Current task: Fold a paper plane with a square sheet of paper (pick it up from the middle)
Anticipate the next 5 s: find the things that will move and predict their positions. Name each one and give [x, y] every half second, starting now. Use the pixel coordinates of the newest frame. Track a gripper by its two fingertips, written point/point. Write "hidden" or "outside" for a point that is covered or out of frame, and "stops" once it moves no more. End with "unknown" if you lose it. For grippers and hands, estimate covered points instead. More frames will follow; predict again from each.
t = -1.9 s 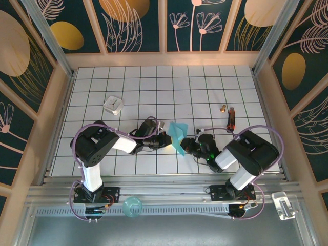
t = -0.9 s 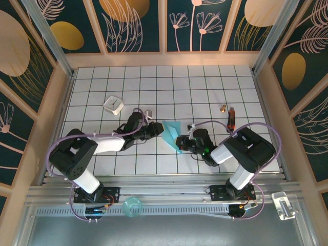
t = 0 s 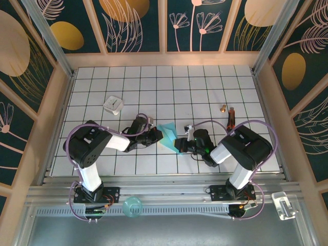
robot's left gripper: [163, 136]/[163, 136] [163, 136]/[163, 136] [163, 134]/[164, 134] [169, 130]/[170, 130] stops
robot's right gripper: [174, 142]/[174, 142] [175, 141]/[175, 141] [175, 140]/[175, 140] [175, 140]/[175, 140] [174, 140]/[175, 140] [174, 140]/[175, 140] [174, 140]/[174, 140] [173, 140]/[175, 140] [175, 142]/[177, 142] [179, 143]/[182, 144] [177, 141]/[180, 141]

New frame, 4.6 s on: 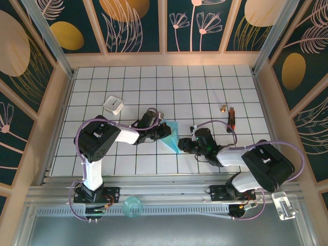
robot's right gripper: [178, 143]/[181, 144] [176, 141]/[179, 141] [178, 138]/[182, 138] [172, 142]/[177, 142] [172, 142]/[175, 142] [172, 138]/[174, 138] [172, 140]/[173, 140] stops

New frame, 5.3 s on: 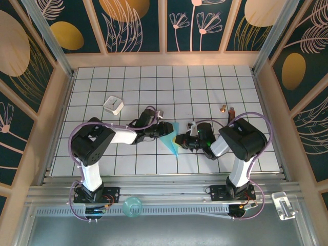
robot's right gripper: [173, 140]/[173, 140] [173, 141]/[173, 141] [173, 140]/[174, 141] [174, 140]/[176, 141] [172, 138]/[174, 139] [176, 136]/[178, 137] [176, 139]/[181, 141] [174, 142]/[179, 143] [171, 140]/[176, 142] [168, 140]/[173, 141] [168, 139]/[174, 140]

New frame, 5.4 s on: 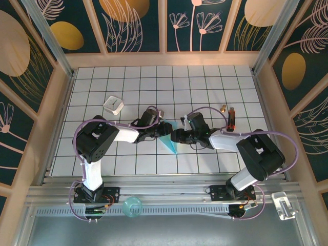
robot's right gripper: [171, 137]/[177, 138] [172, 141]/[177, 142] [171, 141]/[176, 141] [170, 140]/[175, 141] [170, 139]/[176, 140] [171, 140]/[176, 141] [172, 141]/[175, 141] [173, 142]/[175, 142] [175, 142]/[176, 142] [176, 142]/[177, 142] [175, 139]/[178, 139]

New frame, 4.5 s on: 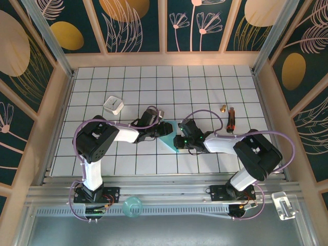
robot's right gripper: [176, 142]/[177, 142] [175, 139]/[178, 139] [171, 145]/[173, 145] [172, 145]/[174, 144] [173, 146]/[174, 146] [174, 148]/[175, 148] [177, 151]/[179, 151] [172, 146]/[174, 145] [174, 149]/[175, 149] [175, 151]/[177, 151] [179, 155]/[180, 155]

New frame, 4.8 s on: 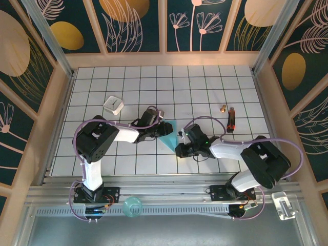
robot's left gripper: [168, 130]/[172, 129] [168, 130]/[172, 129] [168, 130]/[172, 129] [168, 130]/[172, 129] [168, 129]/[172, 128] [173, 136]/[173, 136] [175, 140]/[175, 140] [175, 140]/[175, 140] [174, 138]/[174, 138] [170, 130]/[171, 129] [167, 121]/[168, 121]

